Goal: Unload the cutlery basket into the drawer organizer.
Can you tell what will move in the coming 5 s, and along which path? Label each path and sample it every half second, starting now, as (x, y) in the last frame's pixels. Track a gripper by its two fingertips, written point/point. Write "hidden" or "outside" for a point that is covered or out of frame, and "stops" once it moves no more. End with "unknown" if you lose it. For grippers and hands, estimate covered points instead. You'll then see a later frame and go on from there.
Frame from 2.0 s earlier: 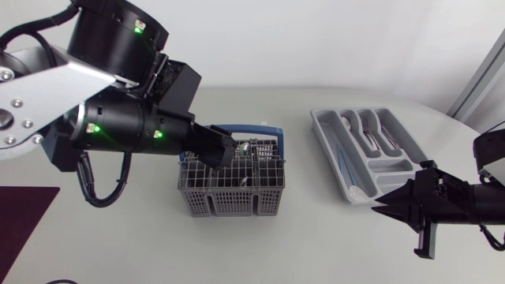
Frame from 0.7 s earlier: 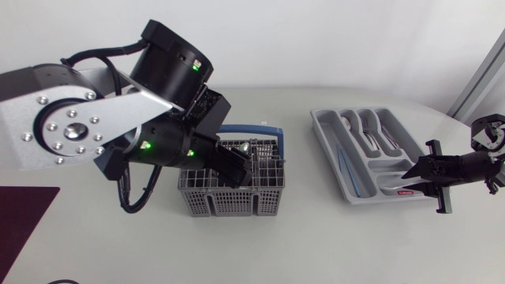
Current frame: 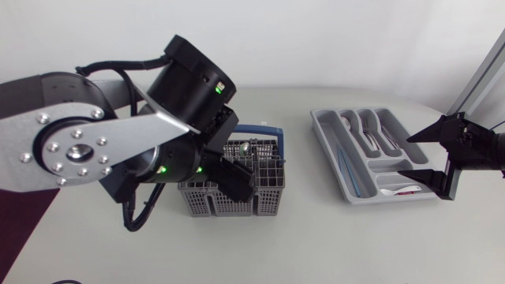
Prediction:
robot's left gripper: (211, 160)/(245, 185) (218, 169)/(251, 196) (223, 166)/(251, 190) (231, 177)/(248, 193) (234, 181)/(242, 189) (235, 181)/(237, 183) (233, 169)/(236, 172) (231, 162)/(234, 165) (221, 140)/(225, 143) (250, 144)/(254, 146) (275, 149)/(279, 150)
robot's right gripper: (395, 176)/(404, 143) (367, 188)/(380, 156) (354, 201)/(367, 169) (347, 206)/(360, 171) (348, 210)/(361, 174) (343, 213)/(356, 176) (338, 214)/(351, 177) (330, 213)/(344, 175) (325, 205)/(342, 162) (312, 204)/(334, 157) (292, 189)/(319, 149)

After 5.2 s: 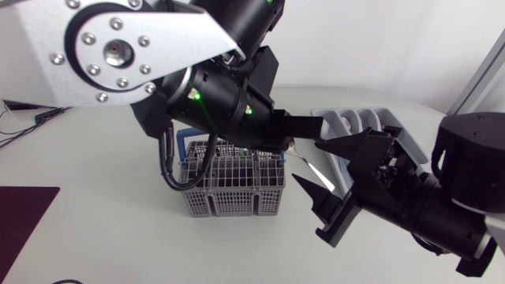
metal teaspoon: (309, 165) (307, 169) (305, 172) (320, 179) (360, 188) (395, 185) (406, 180) (399, 187) stops
robot's left gripper: (284, 153)/(288, 154) (286, 156)/(290, 157) (285, 156)/(289, 156) (261, 142)/(292, 142) (212, 108)/(253, 108) (196, 129)/(235, 138) (189, 134)/(227, 145) (176, 147)/(213, 161) (168, 155)/(205, 170) (168, 169)/(202, 184) (191, 174)/(198, 177)
robot's right gripper: (291, 178)/(315, 146) (295, 166)/(303, 155) (298, 162)/(298, 161) (300, 179)/(300, 179) (355, 187)/(355, 187) (387, 182)/(387, 182) (398, 185)/(398, 185) (393, 193)/(393, 181) (392, 193)/(395, 161) (331, 191)/(335, 160) (281, 182)/(281, 179)

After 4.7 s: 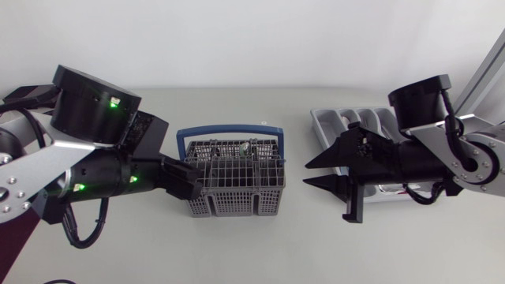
gray cutlery basket with blue handle: (232, 174) (232, 174) (232, 174) (232, 174) (232, 174) (232, 174) (232, 174) (230, 174) (232, 180) (225, 189) (220, 191)
green-handled spoon: (245, 156) (245, 156) (245, 156) (245, 156) (245, 156) (245, 156) (245, 156) (245, 158) (246, 169) (235, 186) (231, 191)
robot's left gripper: (178, 169)/(204, 181) (196, 179)/(198, 180) (198, 185)/(199, 185) (197, 183)/(198, 183) (187, 175)/(187, 175) (184, 214)/(185, 215) (195, 228)/(195, 229) (191, 210)/(191, 210) (185, 190)/(185, 191) (193, 167)/(193, 168) (190, 154)/(191, 154)
robot's right gripper: (302, 183)/(305, 169) (275, 176)/(275, 175) (272, 179)/(272, 179) (276, 173)/(276, 173) (292, 147)/(292, 147) (288, 142)/(288, 142) (281, 129)/(281, 129) (269, 143)/(269, 143) (273, 163)/(273, 163) (266, 201)/(266, 201) (264, 208)/(264, 208)

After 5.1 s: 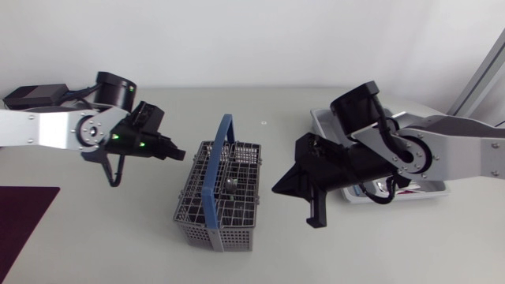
gray cutlery basket with blue handle: (219, 191) (219, 191) (219, 191) (222, 187) (224, 182) (226, 178) (230, 175) (233, 172) (232, 169) stops
green-handled spoon: (230, 191) (230, 191) (230, 191) (230, 188) (230, 185) (230, 182) (229, 178) (228, 173) (222, 167) stops
robot's left gripper: (180, 154)/(180, 154) (175, 201)/(176, 202) (180, 244)/(181, 245) (187, 242)/(187, 243) (182, 222)/(182, 222) (181, 203)/(181, 203) (181, 195)/(182, 196) (185, 174)/(185, 174) (191, 159)/(191, 159) (171, 147)/(172, 148) (155, 144)/(171, 154)
robot's right gripper: (272, 194)/(272, 194) (279, 160)/(279, 160) (271, 149)/(271, 149) (262, 144)/(262, 144) (256, 141)/(256, 141) (266, 151)/(266, 151) (280, 146)/(280, 146) (279, 157)/(279, 157) (281, 176)/(281, 176) (287, 167)/(287, 166) (291, 180)/(307, 154)

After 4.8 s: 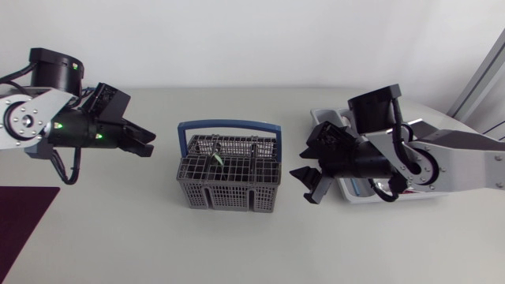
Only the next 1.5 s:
robot's left gripper: (155, 141)/(160, 144) (170, 148)/(195, 168) (184, 156)/(211, 178) (195, 163)/(214, 179)
robot's right gripper: (290, 176)/(301, 157) (295, 183)/(315, 154) (293, 191)/(316, 163) (293, 189)/(316, 160)

